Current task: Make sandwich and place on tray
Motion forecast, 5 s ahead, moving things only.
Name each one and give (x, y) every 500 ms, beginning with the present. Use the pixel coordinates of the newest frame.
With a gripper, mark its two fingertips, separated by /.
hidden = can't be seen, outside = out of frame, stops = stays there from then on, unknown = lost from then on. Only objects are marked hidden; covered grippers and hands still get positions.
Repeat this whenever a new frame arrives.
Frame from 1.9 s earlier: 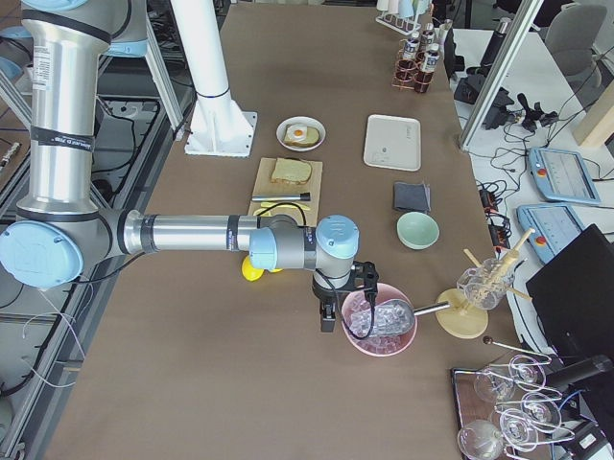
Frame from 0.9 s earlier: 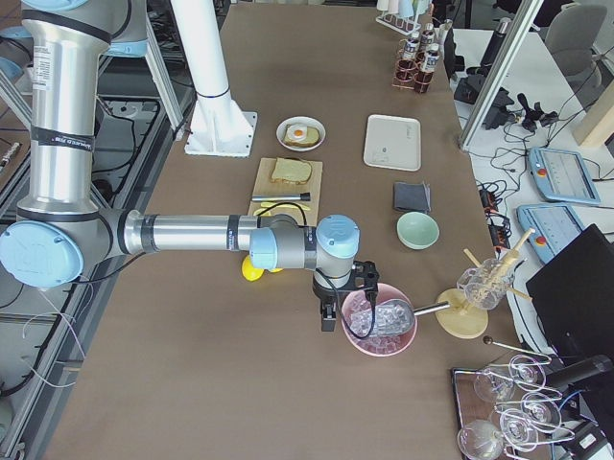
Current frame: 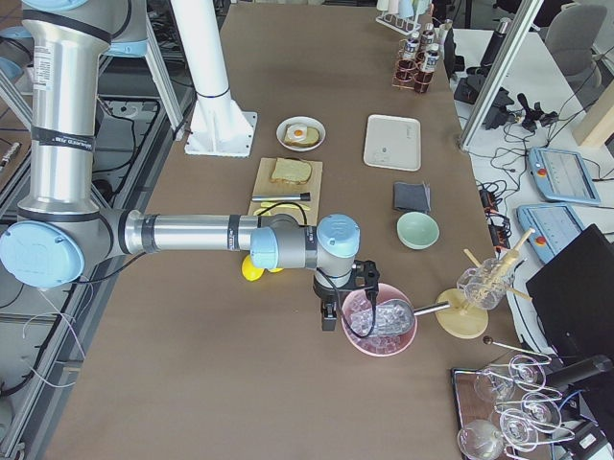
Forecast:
robot's left gripper: outside outside outside outside outside (366, 12)/(362, 19) (355, 34)/(355, 41) (346, 54)/(346, 59) (338, 73)/(338, 79) stops
robot's right gripper: (325, 294)/(326, 326) (327, 292)/(328, 324) (330, 289)/(332, 321) (343, 280)/(349, 311) (355, 256)/(366, 284) (357, 207)/(364, 233) (336, 173)/(337, 197) (310, 161)/(307, 182) (289, 160)/(284, 179) (280, 166)/(276, 182) (277, 174)/(275, 183)

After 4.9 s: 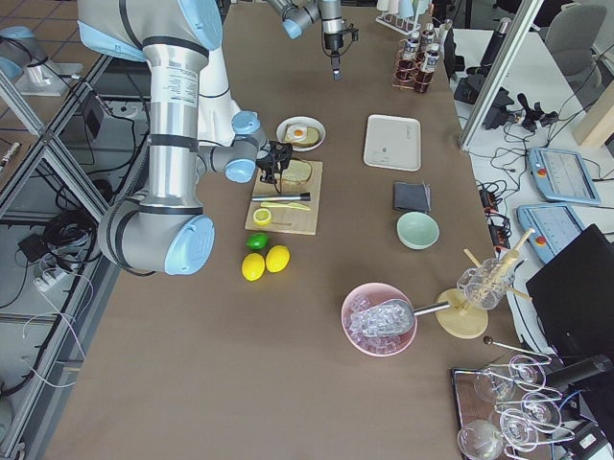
plain bread slice: (291, 172) (291, 172) (291, 172) (293, 168) (300, 153) (301, 144) (301, 136) (300, 129) (301, 128) (301, 128) hidden
robot's right gripper: (278, 174)/(275, 183) (276, 174)/(273, 184) (275, 175)/(273, 183) (276, 175)/(276, 177) (286, 155)/(285, 157) (293, 127)/(293, 128) (290, 123)/(290, 124) (287, 130)/(286, 131) (286, 131)/(286, 132) (290, 129)/(287, 138) (310, 128)/(306, 147)

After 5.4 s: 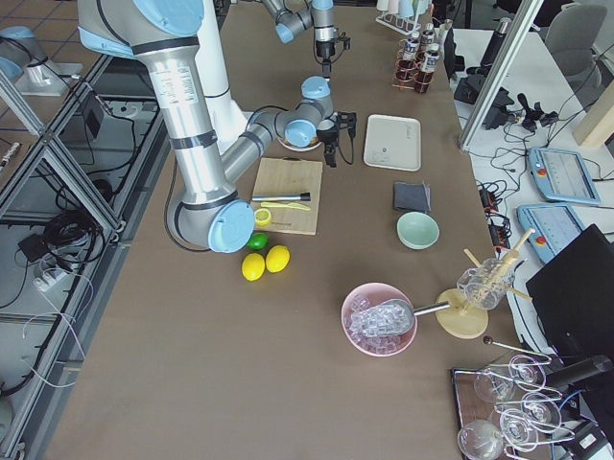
plain bread slice: hidden (301, 128) (301, 128) (301, 128) (301, 128) (301, 128) (309, 125) (318, 121) (330, 119) (355, 121) (379, 124)
round white plate: (300, 133) (300, 133) (300, 133) (300, 133) (300, 133) (300, 133) (308, 130) (317, 126) (329, 124) (354, 126) (378, 128)
bread slice with fried egg: hidden (301, 135) (301, 135) (301, 135) (301, 135) (301, 135) (309, 132) (318, 128) (330, 126) (355, 129) (379, 131)
robot's left gripper: (328, 83)/(327, 89) (317, 93)/(316, 98) (306, 103)/(304, 109) (306, 113)/(305, 117) (307, 116)/(306, 119) (307, 119)/(306, 121) (306, 123)/(305, 124) (309, 121)/(309, 121) (331, 109)/(330, 109) (364, 109)/(364, 110) (385, 115)/(385, 115)
robot's right gripper: (336, 149)/(335, 168) (371, 188)/(378, 209) (378, 219)/(391, 244) (367, 247)/(380, 275) (366, 256)/(377, 285) (366, 258)/(377, 286) (366, 259)/(377, 287) (365, 260)/(376, 289) (365, 262)/(375, 291) (363, 266)/(373, 295) (362, 267)/(371, 296)

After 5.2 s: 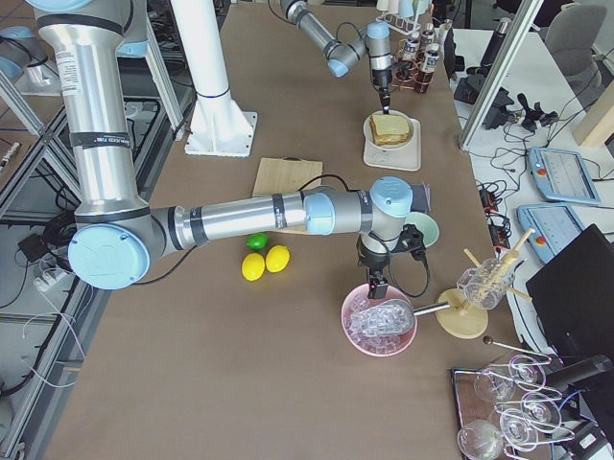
robot's left gripper: (389, 118)/(389, 118) (390, 121)/(390, 121) (389, 112)/(392, 118) (372, 94)/(375, 99) (355, 62)/(355, 68) (353, 29)/(350, 37) (353, 1)/(347, 9) outside outside outside outside
robot's right gripper: (362, 267)/(371, 296) (361, 267)/(371, 297) (359, 270)/(369, 299) (354, 274)/(362, 304) (342, 285)/(348, 317) (335, 295)/(339, 327) stops

